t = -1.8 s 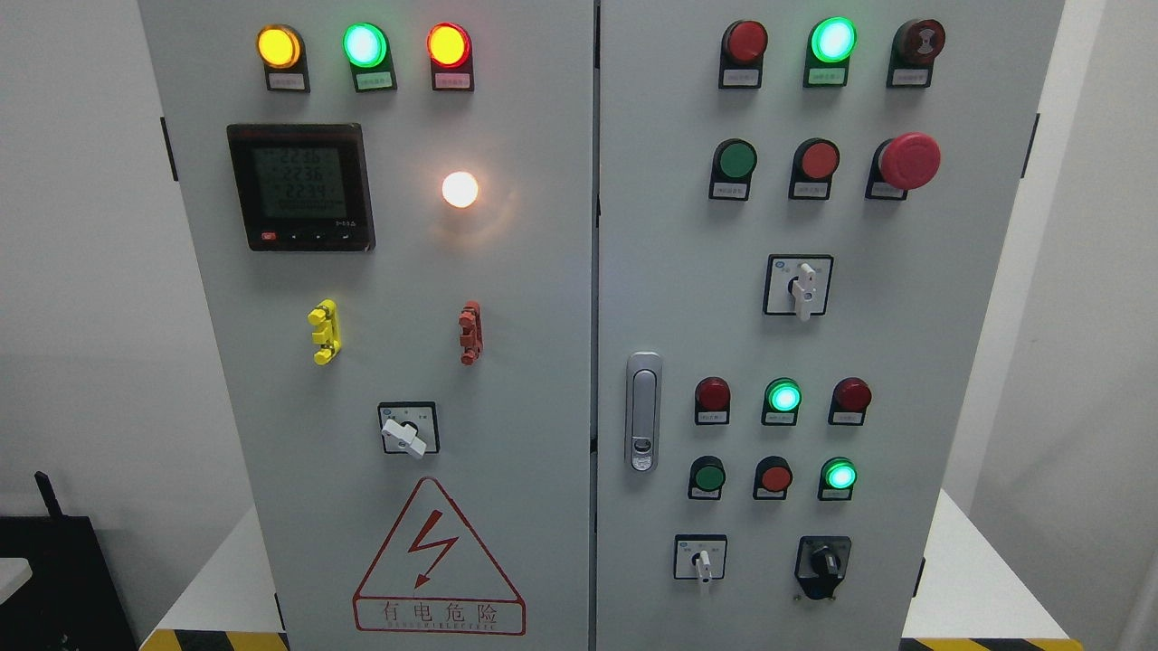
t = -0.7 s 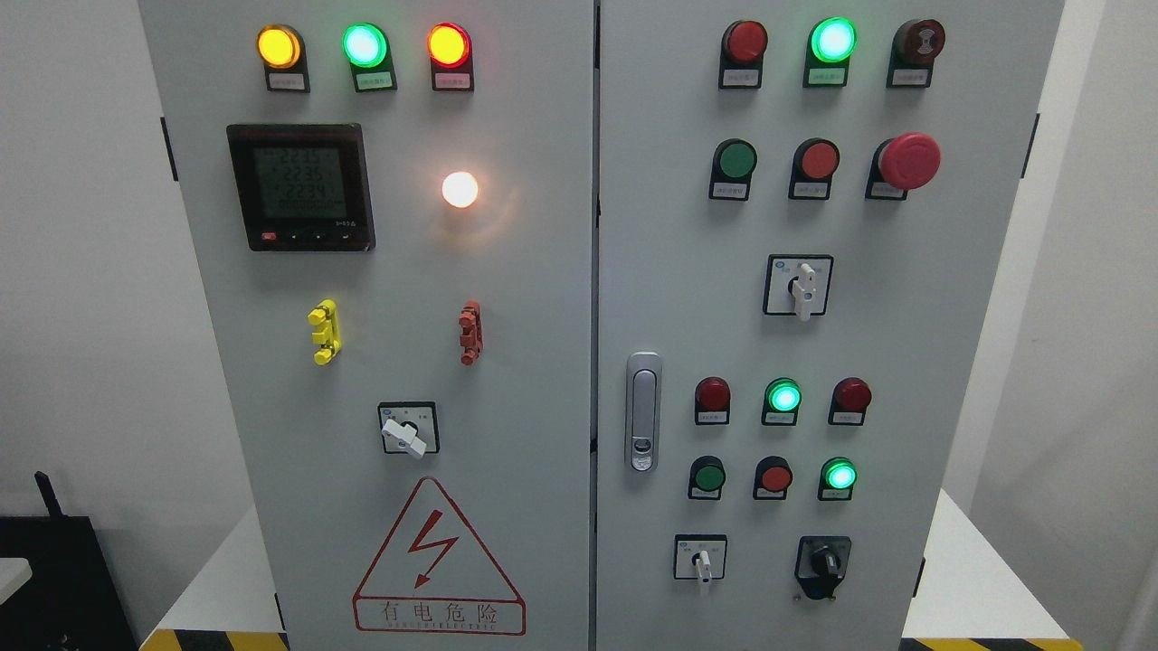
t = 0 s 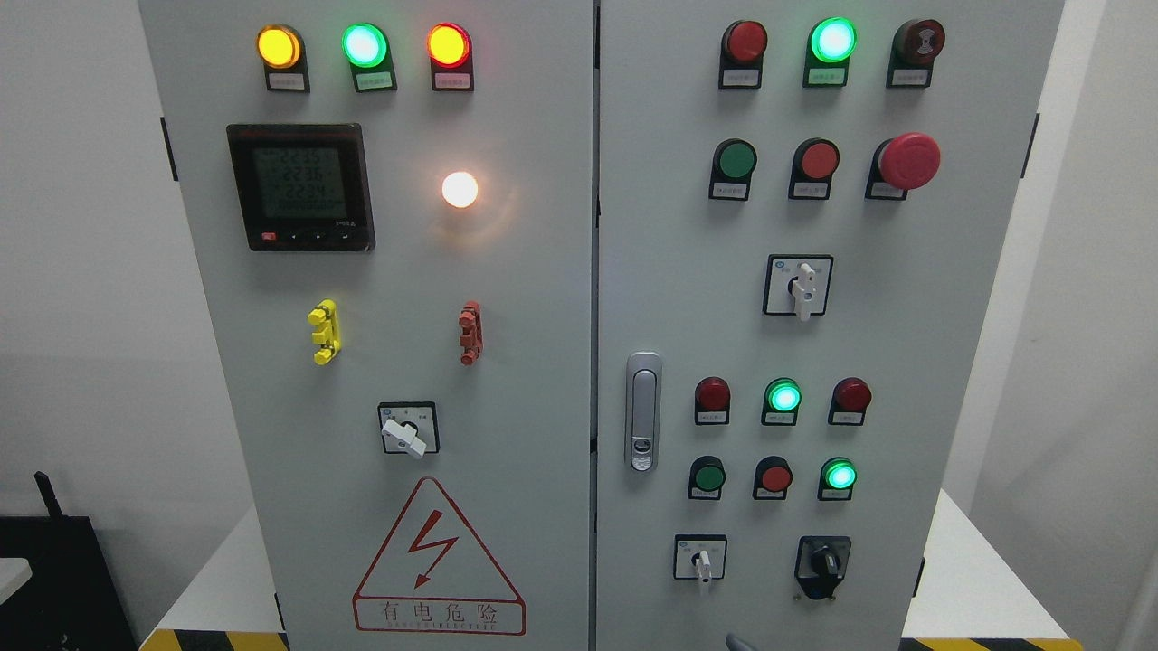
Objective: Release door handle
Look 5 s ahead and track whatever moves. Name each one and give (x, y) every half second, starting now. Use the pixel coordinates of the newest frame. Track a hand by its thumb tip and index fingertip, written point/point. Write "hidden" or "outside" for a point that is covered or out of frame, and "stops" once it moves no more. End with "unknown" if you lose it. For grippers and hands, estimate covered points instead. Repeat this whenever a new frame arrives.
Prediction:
right robot hand: (688, 649)/(731, 637) (693, 649)/(716, 582) (664, 643)/(692, 547) (620, 631)/(663, 520) (605, 601)/(653, 492) (605, 580)/(649, 475) (604, 567)/(648, 465) (602, 557)/(648, 459) stops

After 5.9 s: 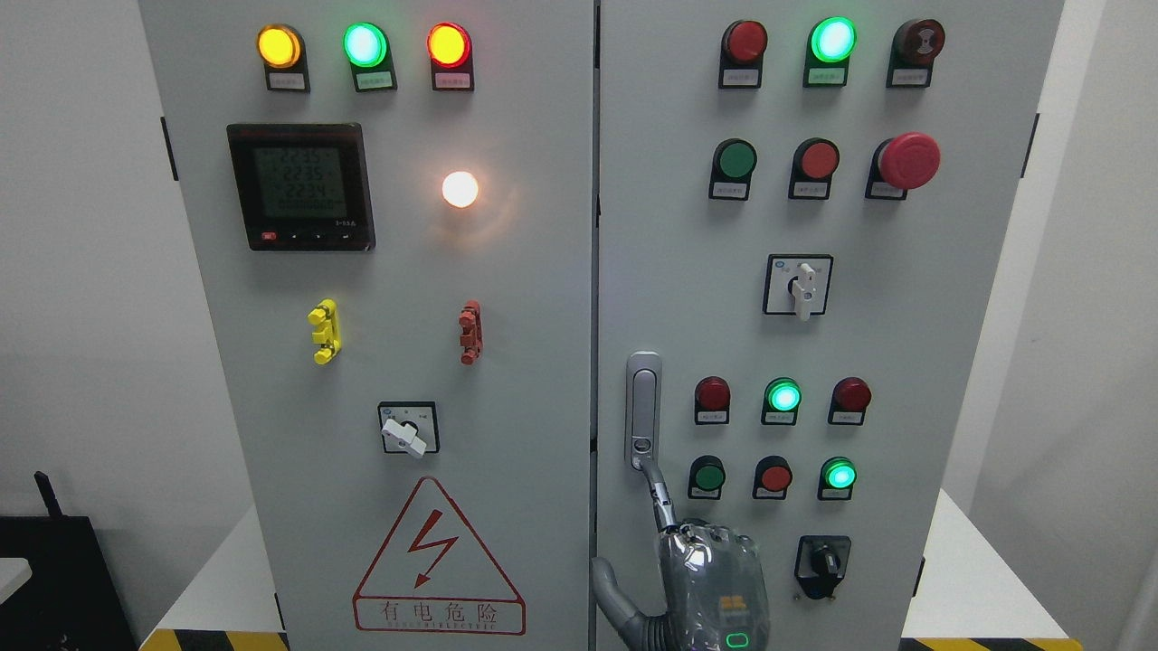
right robot hand: (599, 559)/(642, 458) (596, 561)/(642, 459) (595, 565)/(640, 463) (593, 567)/(640, 465) (594, 571)/(641, 467) (596, 568)/(643, 466) (597, 565)/(644, 463) (596, 565)/(640, 472) (593, 572)/(629, 502) (597, 575)/(630, 533) (605, 574)/(640, 567)

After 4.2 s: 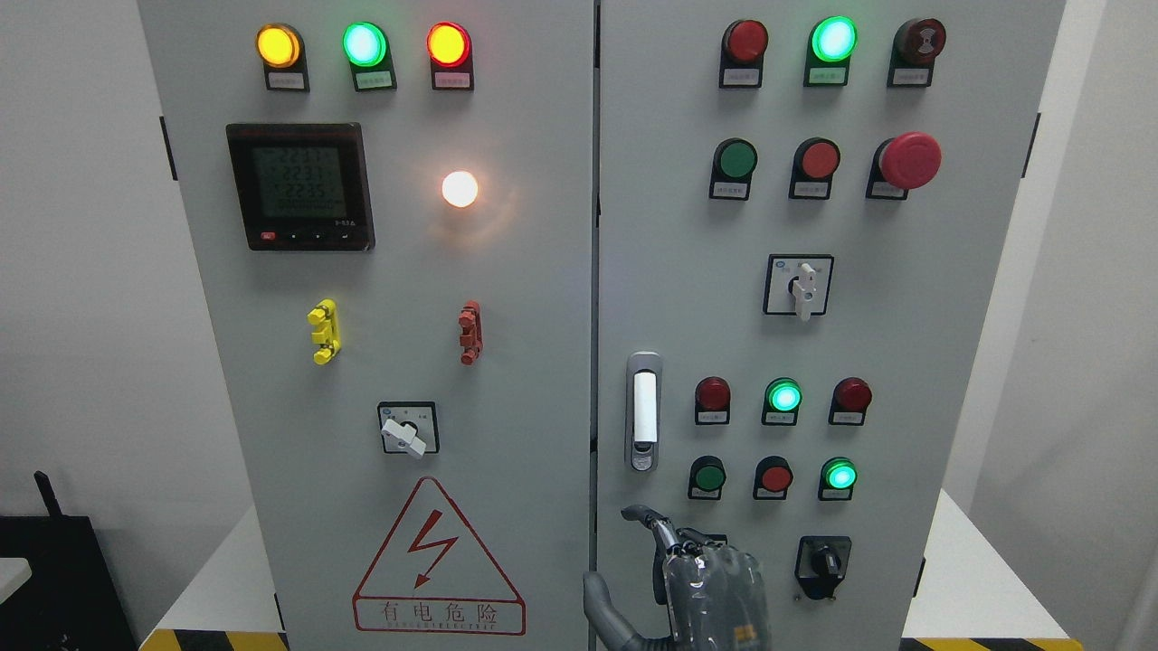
right robot hand: (592, 575)/(624, 514) (600, 574)/(634, 547) (608, 574)/(645, 581) (617, 573)/(655, 615) (626, 554)/(670, 589) (635, 534)/(685, 562) (645, 512)/(698, 538) (649, 487)/(701, 513) (647, 475)/(698, 500) (643, 471)/(693, 495) (634, 470)/(689, 499)

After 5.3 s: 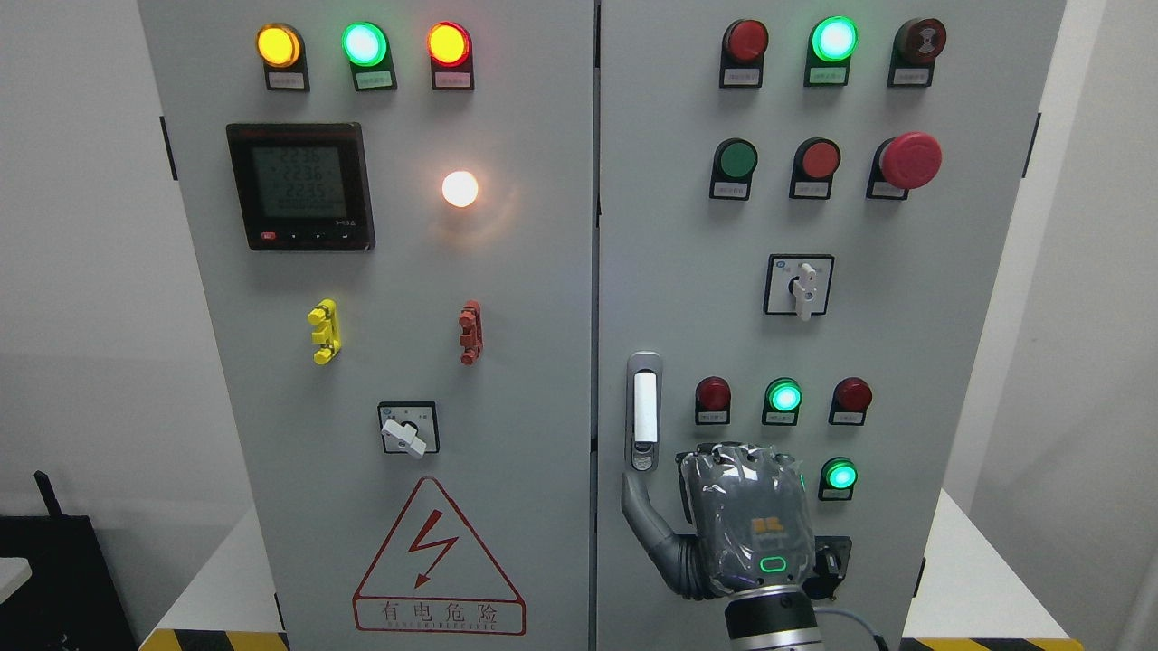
right robot hand: (630, 472)/(688, 503) (625, 467)/(684, 500) (622, 461)/(682, 496) (621, 453)/(681, 491) (621, 448)/(680, 486) (619, 445)/(678, 483) (621, 443)/(680, 483) stops

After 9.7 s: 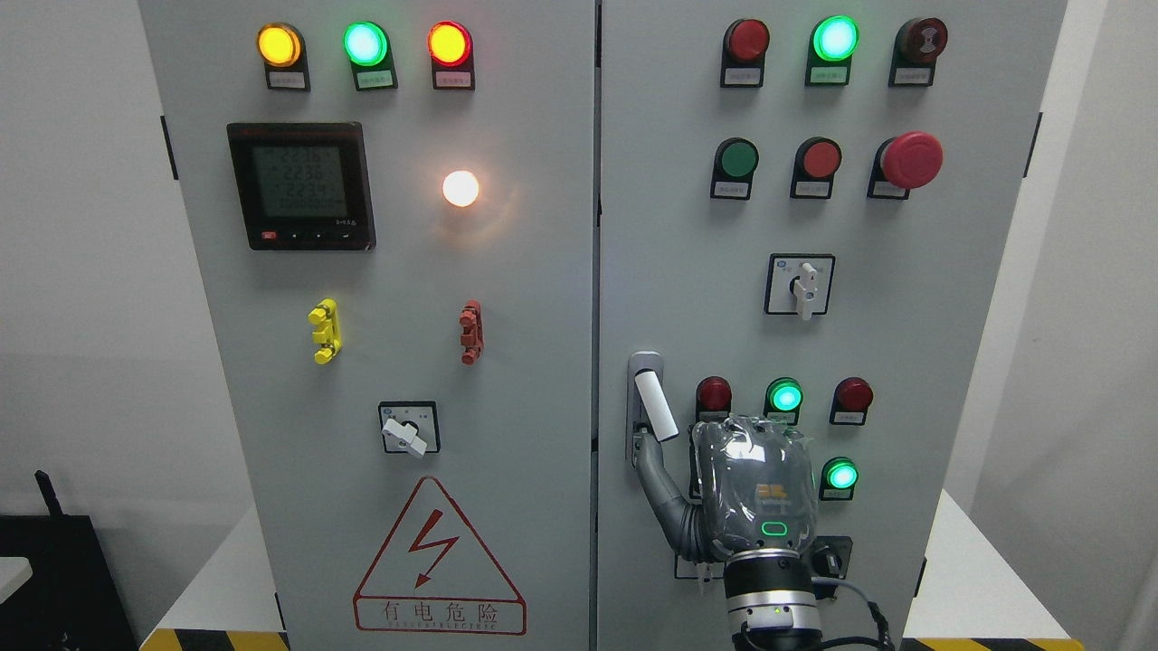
right robot hand: (646, 432)/(698, 483) (650, 432)/(700, 481) (654, 431)/(702, 481) (657, 429)/(703, 480) (660, 427)/(705, 479) (662, 426)/(707, 478) (664, 425)/(709, 477) (668, 424)/(712, 477) (672, 424)/(714, 476) stops

